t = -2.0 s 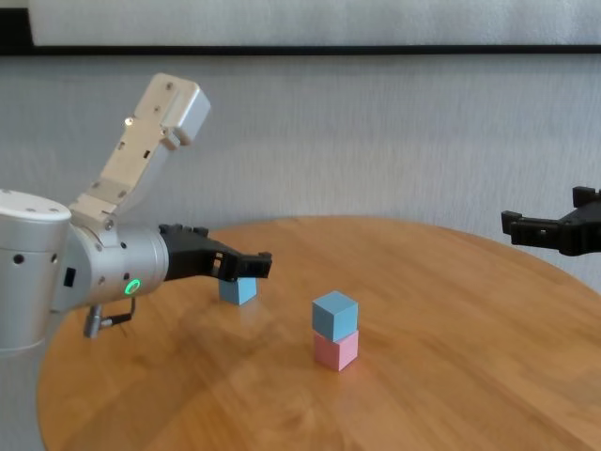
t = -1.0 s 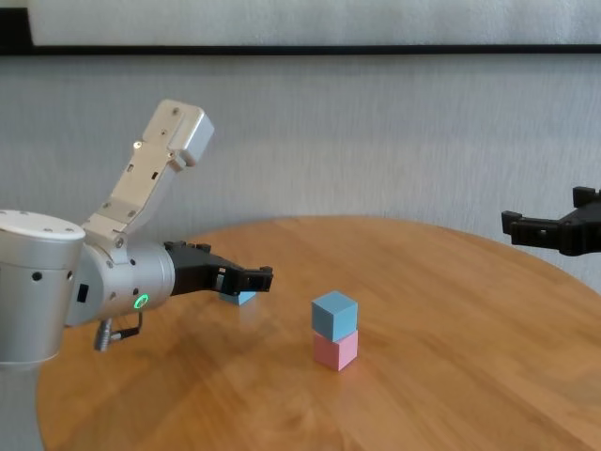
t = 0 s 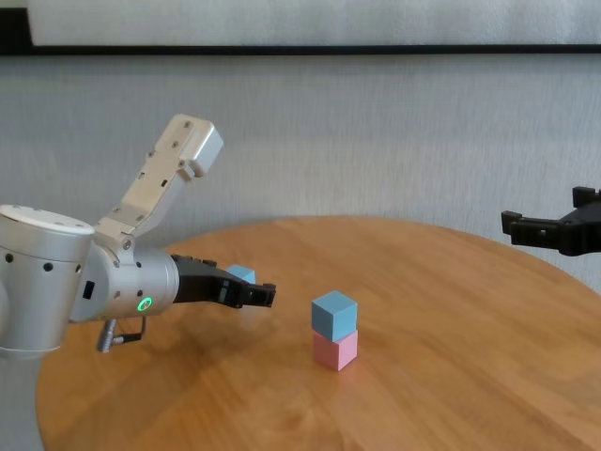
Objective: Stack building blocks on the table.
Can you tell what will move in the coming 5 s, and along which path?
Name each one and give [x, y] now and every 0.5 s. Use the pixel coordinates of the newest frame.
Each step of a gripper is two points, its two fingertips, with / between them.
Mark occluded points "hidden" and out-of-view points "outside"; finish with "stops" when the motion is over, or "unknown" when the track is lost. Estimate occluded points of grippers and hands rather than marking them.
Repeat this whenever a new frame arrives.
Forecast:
light blue cube: [237, 285] [237, 285] [237, 285] [237, 285] [237, 285] [237, 285] [237, 285] [237, 285] [233, 271] [229, 254] [224, 236]
robot's left gripper: [205, 261]/[260, 282] [200, 263]/[256, 283] [198, 265]/[255, 283] [203, 265]/[259, 283] [200, 268]/[255, 286] [199, 268]/[254, 287] [199, 267]/[254, 286] [200, 273]/[247, 288] [205, 278]/[236, 288] [204, 273]/[227, 280] [199, 241]/[222, 250]

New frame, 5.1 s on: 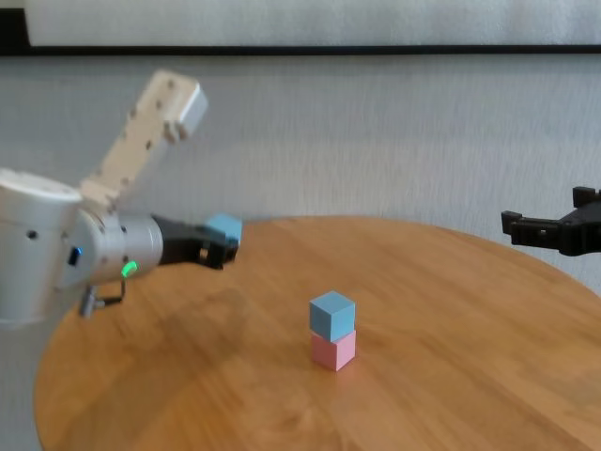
light blue cube: [224, 233] [242, 211] [278, 200] [343, 220] [350, 241] [359, 248] [365, 251] [361, 256] [353, 270] [350, 277] [347, 278]
robot's left gripper: [198, 232]/[221, 241] [208, 193]/[233, 205] [249, 189]/[275, 204] [305, 210]/[331, 226] [323, 233]/[349, 247] [331, 243]/[358, 257] [341, 244]/[366, 258] [338, 249]/[362, 264] [329, 263]/[354, 278] [327, 272]/[351, 287] [325, 273]/[349, 287]

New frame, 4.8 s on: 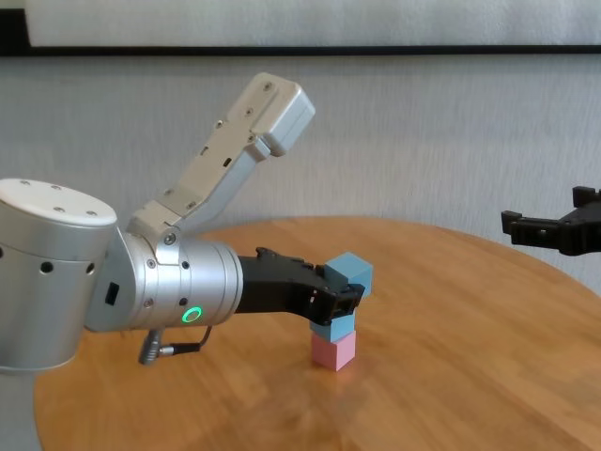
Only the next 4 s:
light blue cube: [348, 276] [346, 280] [345, 280] [344, 280] [342, 281] [342, 284] [341, 291] stops
robot's left gripper: [326, 273]/[350, 287] [323, 273]/[347, 287] [322, 274]/[346, 288] [321, 274]/[345, 288] [320, 274]/[344, 288] [319, 276]/[343, 290] [315, 274]/[347, 292] [306, 235]/[358, 264] [261, 160]/[325, 190]

